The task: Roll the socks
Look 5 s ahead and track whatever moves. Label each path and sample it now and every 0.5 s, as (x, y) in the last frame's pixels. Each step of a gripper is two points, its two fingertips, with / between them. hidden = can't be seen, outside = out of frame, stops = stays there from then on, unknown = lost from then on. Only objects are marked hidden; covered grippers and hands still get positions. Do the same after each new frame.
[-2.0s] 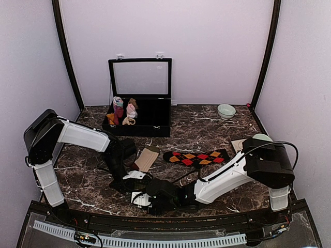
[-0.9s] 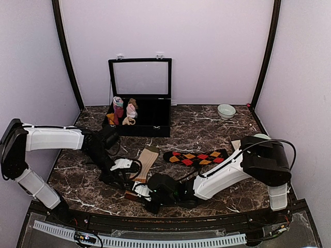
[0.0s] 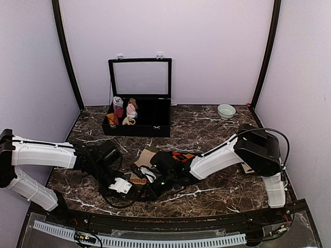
left gripper: (124, 198)/(131, 192) (131, 199)/(136, 194) (137, 197)/(140, 195) (137, 197)/(139, 195) (136, 198)/(138, 195) (134, 198)/(136, 196) (132, 199)/(135, 195) (121, 200)/(129, 192) (116, 199)/(125, 190) (117, 202)/(126, 195) (126, 201)/(133, 195)
right gripper: (137, 198)/(139, 195) (138, 198)/(139, 195) (142, 199)/(143, 195) (154, 206)/(151, 190) (150, 208)/(147, 191) (136, 206)/(136, 195) (134, 202)/(134, 195) (136, 200)/(137, 195) stops

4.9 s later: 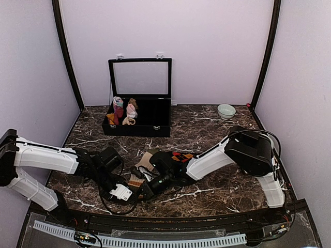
left gripper: (126, 201)/(132, 195) (128, 200)/(133, 195) (131, 198)/(134, 195) (133, 197)/(135, 194) (132, 196)/(134, 194) (131, 196)/(133, 193) (130, 195)/(132, 193) (129, 196)/(131, 193) (127, 198)/(132, 192) (125, 201)/(132, 192) (124, 201)/(131, 193)
right gripper: (136, 198)/(138, 195) (143, 202)/(143, 192) (150, 206)/(149, 189) (158, 210)/(154, 186) (146, 207)/(145, 188) (135, 204)/(134, 191) (125, 201)/(126, 193) (127, 200)/(128, 193) (129, 199)/(130, 194) (131, 199)/(132, 194) (132, 198)/(134, 194)

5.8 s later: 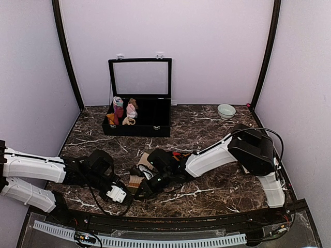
left gripper: (123, 201)/(129, 194) (127, 200)/(132, 195) (130, 200)/(134, 195) (134, 199)/(137, 195) (135, 197)/(137, 195) (136, 196)/(138, 194) (132, 196)/(134, 194) (130, 196)/(132, 194) (130, 196)/(132, 194) (127, 198)/(131, 193) (120, 199)/(128, 191)
right gripper: (134, 197)/(136, 194) (135, 197)/(137, 194) (138, 196)/(139, 193) (140, 195)/(141, 192) (147, 199)/(144, 187) (150, 203)/(145, 183) (135, 204)/(134, 192) (127, 205)/(127, 196) (124, 205)/(125, 197) (125, 203)/(127, 197) (129, 201)/(131, 196)

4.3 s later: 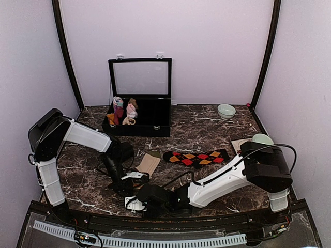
left gripper: (129, 197)/(132, 194) (123, 200)/(130, 192) (113, 196)/(124, 187) (116, 202)/(126, 195) (128, 199)/(135, 193) (131, 199)/(137, 193) (132, 198)/(137, 193) (134, 199)/(138, 194) (130, 196)/(136, 191) (135, 199)/(139, 194) (134, 197)/(139, 193)
right gripper: (125, 204)/(126, 197) (127, 202)/(129, 196) (133, 200)/(135, 196) (136, 199)/(137, 196) (140, 197)/(141, 194) (141, 196)/(142, 193) stops

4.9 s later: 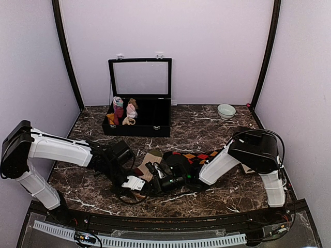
right gripper: (143, 195)/(144, 193) (143, 195)/(144, 193) (144, 195)/(145, 193) (145, 196)/(145, 192) (145, 197)/(145, 193) (144, 202)/(144, 196) (142, 206)/(143, 200) (140, 208)/(141, 201) (136, 206)/(137, 197) (138, 204)/(138, 196) (138, 201)/(139, 196)

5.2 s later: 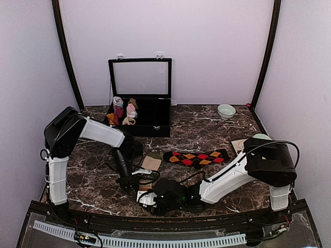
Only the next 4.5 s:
beige striped sock: (147, 176) (146, 175) (145, 176) (144, 182) (144, 182) (145, 179) (146, 176) (147, 173) (152, 171) (153, 171)
left gripper: (135, 197)/(138, 194) (127, 197)/(136, 190) (119, 190)/(129, 182) (121, 194)/(132, 184) (119, 195)/(129, 187) (125, 195)/(133, 188) (131, 195)/(137, 190) (137, 195)/(140, 191) (142, 193)/(144, 190) (144, 193)/(146, 191)
right gripper: (138, 200)/(140, 196) (139, 199)/(141, 195) (139, 199)/(141, 196) (138, 206)/(140, 203) (138, 204)/(139, 201) (139, 201)/(141, 197) (141, 197)/(142, 194) (144, 193)/(145, 189) (159, 192)/(158, 183) (183, 195)/(179, 183)

